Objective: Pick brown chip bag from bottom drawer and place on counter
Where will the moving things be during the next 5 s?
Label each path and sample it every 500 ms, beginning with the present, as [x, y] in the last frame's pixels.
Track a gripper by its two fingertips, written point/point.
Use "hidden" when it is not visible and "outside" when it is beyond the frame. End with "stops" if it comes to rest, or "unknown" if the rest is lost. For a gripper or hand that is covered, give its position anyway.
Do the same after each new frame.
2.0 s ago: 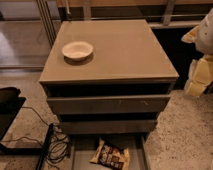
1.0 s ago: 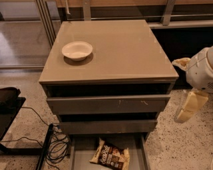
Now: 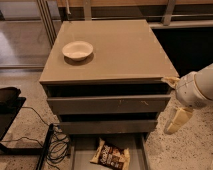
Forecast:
robot gripper: [162, 79]/[167, 132] [154, 93]/[152, 138] [146, 104]/[142, 146] [140, 112]/[135, 154] [138, 113]/[134, 155] [136, 114]/[132, 155] [132, 118]/[128, 157] [130, 122]/[127, 158] [129, 128]/[127, 162] [128, 129]/[126, 163] [124, 132]/[124, 165]

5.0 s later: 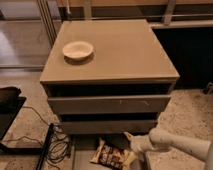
brown chip bag: [111, 156] [111, 156] [111, 156] [111, 156] [111, 156] [111, 158] [111, 162] [111, 163] [112, 163] [112, 163] [113, 161]
robot gripper: [124, 132]/[124, 165] [122, 137]/[121, 168] [120, 142]/[120, 169] [119, 146]/[119, 169] [119, 147]/[118, 169] [117, 150]/[115, 168] [114, 156]/[113, 163] [114, 157]/[114, 163] [114, 158]/[114, 162] [115, 158]/[115, 161] [118, 156]/[118, 159]

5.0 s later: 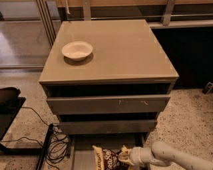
brown chip bag: [113, 161] [115, 157] [118, 148] [121, 143] [123, 137] [130, 125] [137, 112] [138, 99] [136, 88] [132, 72] [130, 55]
robot gripper: [118, 156]/[118, 159] [121, 152]/[121, 155] [125, 143]/[125, 146] [128, 137]/[128, 140] [131, 131]/[132, 134] [140, 118]/[140, 122] [149, 105]/[148, 109] [151, 90]/[151, 94] [150, 78]/[150, 83] [145, 62]/[144, 67] [141, 46]/[139, 51]

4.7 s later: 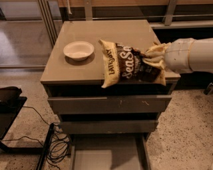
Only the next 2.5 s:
brown chip bag: [132, 63] [129, 51] [128, 46] [128, 46] [127, 49] [127, 49]
robot gripper: [144, 54]/[142, 59] [140, 42]/[138, 47] [138, 38]/[136, 42] [137, 39]/[135, 43] [136, 42]/[134, 46] [136, 42]/[134, 46]

